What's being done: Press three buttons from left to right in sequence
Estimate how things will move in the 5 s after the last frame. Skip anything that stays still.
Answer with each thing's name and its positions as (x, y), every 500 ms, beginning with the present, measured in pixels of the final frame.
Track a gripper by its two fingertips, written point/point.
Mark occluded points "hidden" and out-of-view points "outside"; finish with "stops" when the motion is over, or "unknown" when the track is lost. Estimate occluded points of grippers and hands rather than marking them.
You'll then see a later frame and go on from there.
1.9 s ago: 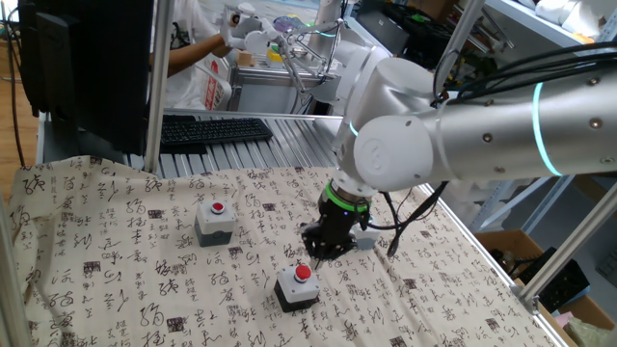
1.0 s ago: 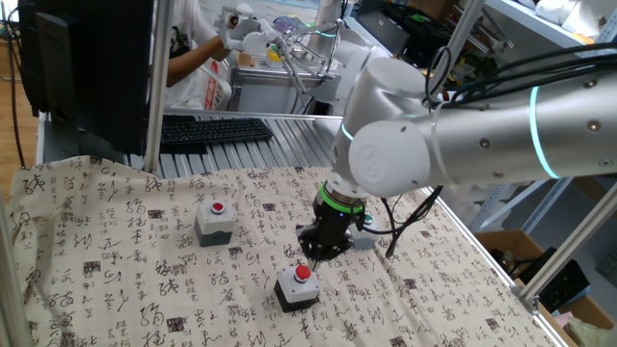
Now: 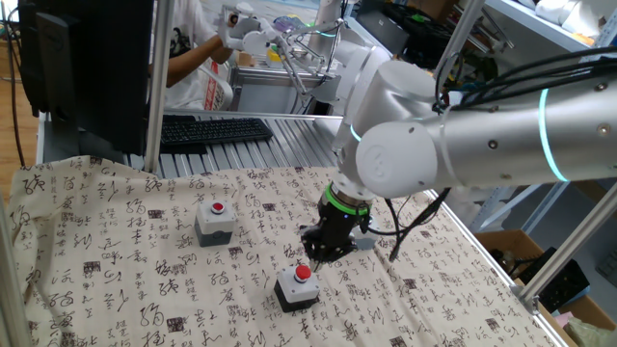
gripper: (311, 270)/(311, 270) (310, 270)/(310, 270) (309, 270)/(309, 270) (310, 270)/(310, 270) (309, 270)/(309, 270) (304, 265)/(304, 265) (294, 256)/(294, 256) (285, 251)/(285, 251) (278, 249)/(278, 249) (271, 245)/(271, 245) (267, 242)/(267, 242)

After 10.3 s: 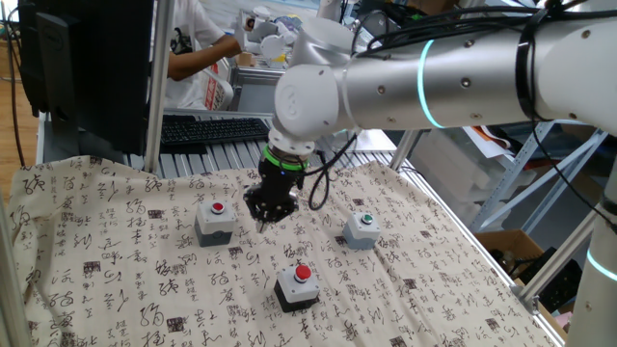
gripper: (257, 231)/(257, 231) (247, 227)/(247, 227) (240, 221)/(240, 221) (235, 219)/(235, 219) (229, 216)/(229, 216) (224, 214)/(224, 214) stops

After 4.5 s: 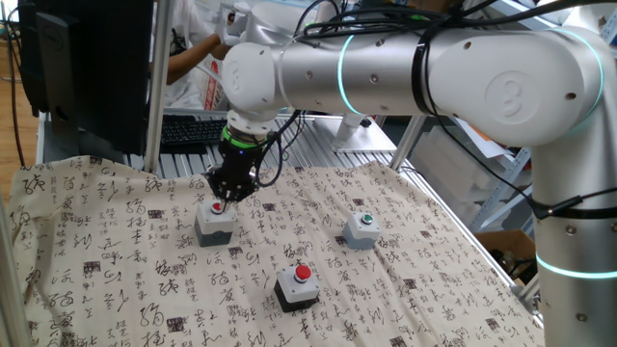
gripper: (222, 211)/(222, 211) (222, 212)/(222, 212) (222, 211)/(222, 211) (221, 211)/(221, 211) (218, 208)/(218, 208) (216, 201)/(216, 201) (215, 200)/(215, 200) (217, 201)/(217, 201) (218, 201)/(218, 201) (217, 204)/(217, 204) (218, 207)/(218, 207)

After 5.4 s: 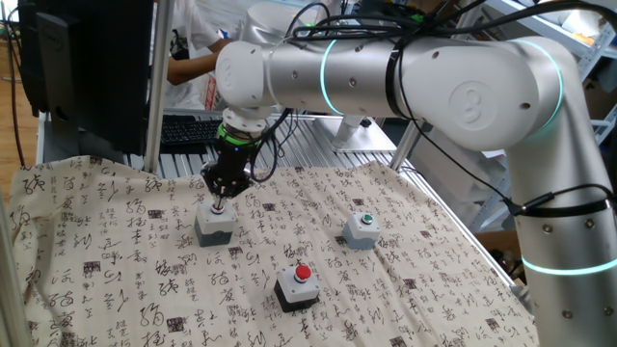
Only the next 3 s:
gripper: (216, 207)/(216, 207) (216, 208)/(216, 208) (217, 208)/(217, 208) (219, 204)/(219, 204) (225, 200)/(225, 200) (234, 198)/(234, 198) (236, 198)/(236, 198)

